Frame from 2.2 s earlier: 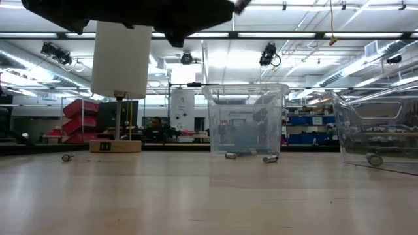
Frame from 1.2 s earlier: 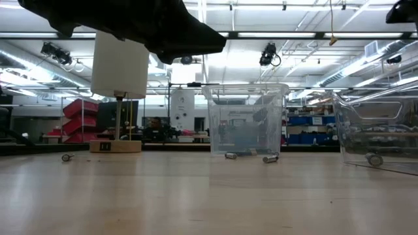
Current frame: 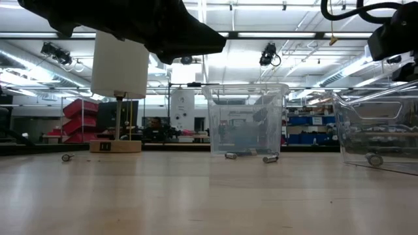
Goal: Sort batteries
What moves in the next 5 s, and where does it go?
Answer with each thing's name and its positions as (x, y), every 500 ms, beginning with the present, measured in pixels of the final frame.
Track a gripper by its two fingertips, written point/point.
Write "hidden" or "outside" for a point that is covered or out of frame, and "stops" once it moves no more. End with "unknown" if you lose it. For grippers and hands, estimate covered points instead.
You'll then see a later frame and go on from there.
black and silver battery: (67, 157) (67, 157) (67, 157) (67, 157) (67, 157) (67, 157) (67, 157) (49, 158) (44, 158) (46, 158) (59, 159)
robot's left gripper: (223, 48)/(225, 43) (223, 48)/(225, 43) (223, 48)/(225, 43) (175, 96)/(172, 94) (86, 124)/(88, 122) (61, 138)/(70, 138) (60, 148)/(70, 149) (57, 156)/(67, 158) (44, 159)/(53, 162) (42, 161)/(43, 161) (63, 148)/(63, 148)
robot's right gripper: outside outside outside (388, 68)/(383, 70) (377, 64)/(373, 66) (373, 63)/(369, 65) (371, 62)/(367, 64) (371, 62)/(367, 64) (371, 61)/(367, 63) (368, 61)/(364, 63) (365, 60)/(361, 62)

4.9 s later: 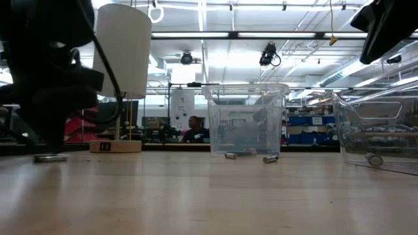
black and silver battery: (50, 158) (96, 163) (161, 171) (238, 180) (359, 195) hidden hidden hidden hidden hidden hidden
robot's left gripper: (56, 153)/(56, 153) (90, 130)/(90, 130) (120, 82)/(118, 81) (139, 80)/(138, 79) (158, 100)/(157, 99) (171, 118)/(170, 118) (244, 1)/outside outside stops
robot's right gripper: (368, 61)/(364, 63) (360, 59)/(357, 61) (322, 21)/(319, 24) (290, 69)/(290, 69) (343, 172)/(343, 172) (321, 138)/(321, 138) outside outside outside outside outside

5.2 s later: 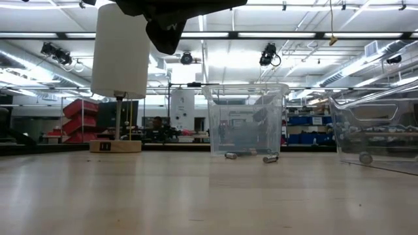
black and silver battery: hidden hidden hidden hidden hidden hidden hidden (324, 186) (257, 181) (219, 178) (199, 176)
silver-ended battery: (366, 158) (366, 158) (363, 158) (360, 157) stops
robot's left gripper: outside outside outside outside (249, 28)/(249, 25) (251, 60)/(252, 58) (250, 60)/(252, 58) (248, 67)/(250, 62) (232, 91)/(243, 70) (213, 119)/(223, 114) (204, 153)/(217, 154)
robot's right gripper: outside outside outside outside outside outside outside (394, 102)/(394, 102) outside outside outside

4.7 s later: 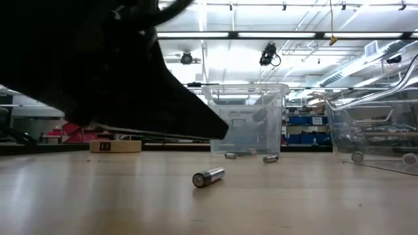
black and silver battery: (208, 177) (193, 176) (198, 174) (205, 167) (226, 142) hidden hidden hidden hidden hidden hidden
robot's left gripper: (210, 134)/(223, 131) (192, 172)/(203, 175) (180, 186)/(185, 188) (194, 176)/(195, 177) (230, 107)/(232, 106) outside outside outside outside outside outside
robot's right gripper: outside outside outside outside (393, 29)/(393, 29) outside outside outside outside outside outside

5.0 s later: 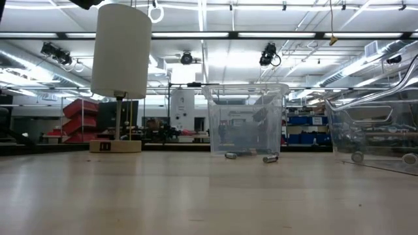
robot's left gripper: outside outside (242, 3)/(249, 5) (227, 13)/(234, 17) (192, 25)/(199, 31) (192, 25)/(199, 31) (205, 22)/(213, 27) (212, 21)/(220, 25) (212, 27)/(220, 30) (224, 25)/(233, 27) (227, 25)/(235, 26)
robot's right gripper: outside outside outside (379, 29)/(378, 30) outside outside outside outside outside outside outside

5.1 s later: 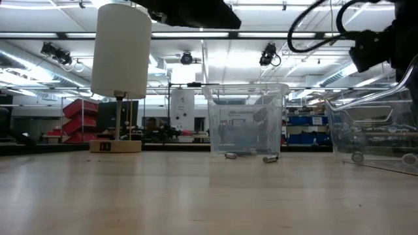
robot's left gripper: (230, 24)/(239, 24) (263, 74)/(269, 67) (263, 106)/(270, 106) (262, 136)/(270, 137) (262, 143)/(272, 144) (259, 144)/(271, 144) (261, 147)/(273, 148) (261, 151)/(273, 152) (261, 154)/(273, 154) (262, 162)/(275, 163) (263, 164)/(269, 165)
robot's right gripper: outside (364, 31)/(360, 42) outside outside outside outside outside stops

